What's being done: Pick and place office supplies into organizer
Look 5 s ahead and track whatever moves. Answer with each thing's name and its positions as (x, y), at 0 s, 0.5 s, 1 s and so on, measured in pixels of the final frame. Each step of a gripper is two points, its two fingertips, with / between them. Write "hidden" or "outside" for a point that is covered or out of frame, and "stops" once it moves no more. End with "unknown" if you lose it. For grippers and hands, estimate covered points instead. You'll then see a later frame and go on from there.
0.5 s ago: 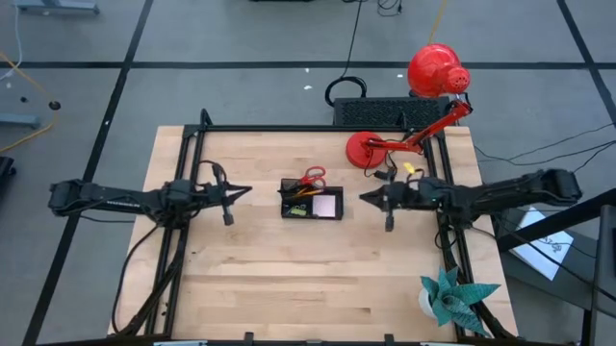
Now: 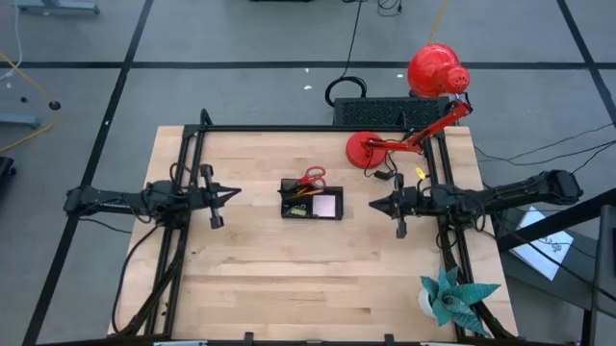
robot's left gripper: (242, 190)/(242, 190) (236, 196)/(236, 197) (233, 201)/(233, 201) (230, 189)/(230, 189) (237, 194)/(237, 195) stops
robot's right gripper: (369, 202)/(369, 202) (377, 207)/(377, 207) (382, 204)/(382, 204) (386, 197)/(386, 197) stops

